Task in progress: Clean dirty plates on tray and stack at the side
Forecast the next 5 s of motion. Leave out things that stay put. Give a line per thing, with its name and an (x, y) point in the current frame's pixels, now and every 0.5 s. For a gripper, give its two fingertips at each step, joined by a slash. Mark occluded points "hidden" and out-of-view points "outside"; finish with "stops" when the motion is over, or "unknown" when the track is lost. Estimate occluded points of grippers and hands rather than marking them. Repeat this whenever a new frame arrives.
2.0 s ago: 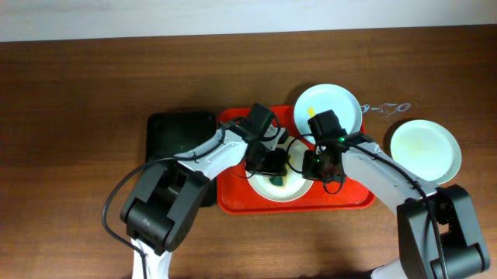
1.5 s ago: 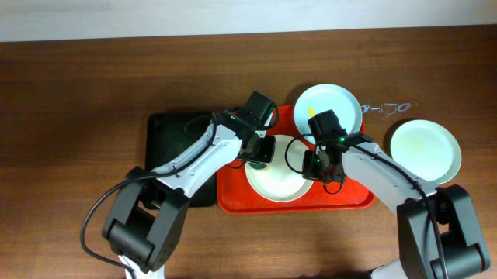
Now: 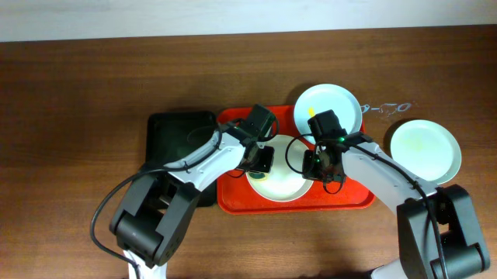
green and yellow sponge: (258, 174) (269, 171) (277, 175) (271, 174) (201, 157) (186, 167) stops
white plate: (279, 168) (279, 168) (279, 168) (279, 168) (279, 168) (279, 168) (279, 168) (279, 168) (279, 168) (273, 166) (238, 148)
robot's left gripper: (262, 164)/(262, 164) (286, 174)/(286, 174) (269, 161)/(269, 161) (279, 170)/(279, 170) (196, 143)/(196, 143) (189, 161)/(189, 161) (165, 148)/(191, 146) (112, 123)/(154, 112) stops
robot's right gripper: (314, 174)/(314, 174) (314, 174)/(314, 174) (314, 174)/(314, 174) (314, 174)/(314, 174) (314, 174)/(314, 174) (313, 174)/(314, 174) (312, 174)/(314, 174) (310, 173)/(315, 175) (307, 171)/(315, 173) (306, 171)/(306, 171) (275, 152)/(275, 152)

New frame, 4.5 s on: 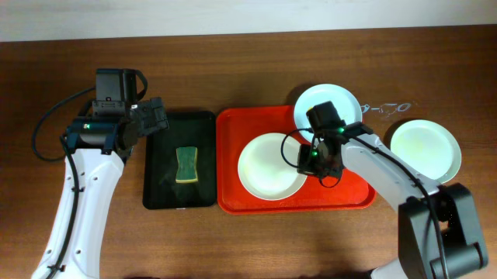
white plate: (273, 166) (238, 148) (210, 154) (181, 159) (173, 159) (181, 153) (188, 151) (266, 131) (362, 120) (433, 156) (426, 151)
robot's right gripper: (306, 171)/(306, 171) (275, 152)/(275, 152) (230, 146)/(230, 146) (206, 151)/(206, 151) (205, 146)/(205, 146) (206, 146)/(206, 146) (209, 144)/(210, 144) (242, 138)/(242, 138) (420, 138)/(420, 138) (450, 170)/(462, 196) (351, 131)/(379, 141)

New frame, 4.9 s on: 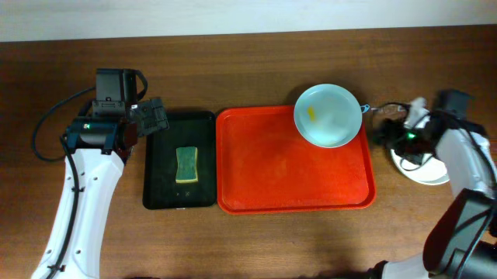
light blue plate: (328, 115) (328, 115) (312, 132) (296, 149) (287, 159) (286, 157) stops
robot's right gripper: (367, 136)/(392, 150) (356, 114)/(365, 114) (355, 113)/(355, 113) (323, 162)/(324, 162) (320, 153)/(328, 155) (320, 162)/(321, 162) (309, 154)/(335, 155) (306, 154)/(340, 154) stops

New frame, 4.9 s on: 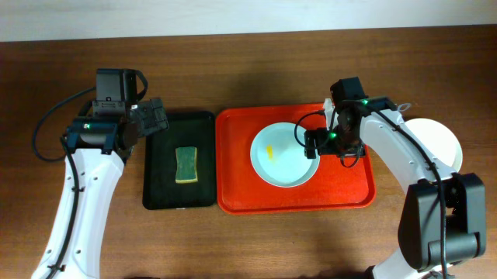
light blue plate: (284, 155) (284, 155) (284, 155) (280, 155) (274, 156) (270, 157) (269, 159) stops
robot's left gripper: (112, 124)/(154, 112) (112, 124)/(154, 112) (112, 124)/(154, 112) (112, 124)/(154, 112) (112, 124)/(154, 112) (112, 124)/(154, 112) (112, 124)/(154, 112) (130, 134)/(166, 125) (175, 161)/(197, 161) (177, 164)/(196, 164) (186, 162)/(186, 162)
robot's right gripper: (306, 154)/(340, 154) (316, 151)/(321, 151) (316, 150)/(328, 153) (316, 156)/(316, 156) (296, 159)/(307, 161) (301, 158)/(304, 159) (301, 164)/(302, 164) (300, 164)/(300, 164) (300, 164)/(300, 164) (300, 164)/(300, 164) (295, 165)/(306, 165)

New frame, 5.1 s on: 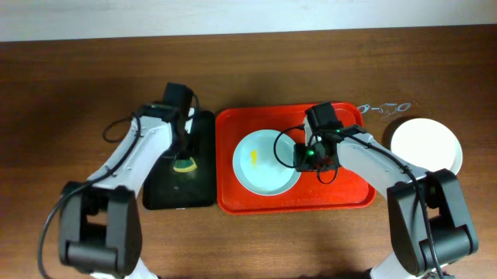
green and yellow sponge: (184, 160) (178, 148) (178, 148) (179, 147) (186, 145) (203, 148) (240, 163) (245, 166) stops
robot's left gripper: (185, 154)/(185, 154) (178, 137)/(178, 137) (182, 138)/(182, 138) (178, 135)/(178, 135) (188, 134)/(188, 134) (201, 140)/(201, 140) (253, 157)/(253, 157) (244, 157)/(244, 157) (252, 159)/(252, 159) (258, 160)/(258, 160) (248, 157)/(248, 157)
robot's right gripper: (295, 164)/(305, 165) (296, 167)/(304, 167) (299, 166)/(299, 166) (299, 166)/(299, 166) (297, 167)/(298, 167) stops

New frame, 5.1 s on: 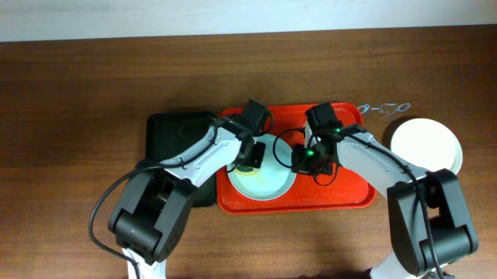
green and yellow sponge: (245, 165) (239, 176) (241, 160) (251, 169) (245, 169) (255, 170) (246, 169) (219, 168) (188, 169) (180, 174) (180, 172)
robot's left gripper: (249, 159)/(249, 159) (245, 169)/(245, 169) (244, 149)/(244, 149) (262, 167)/(262, 167) (245, 153)/(245, 153) (266, 168)/(266, 168) (246, 159)/(246, 159) (253, 155)/(253, 155) (180, 150)/(180, 150) (181, 171)/(181, 171) (149, 134)/(186, 131)

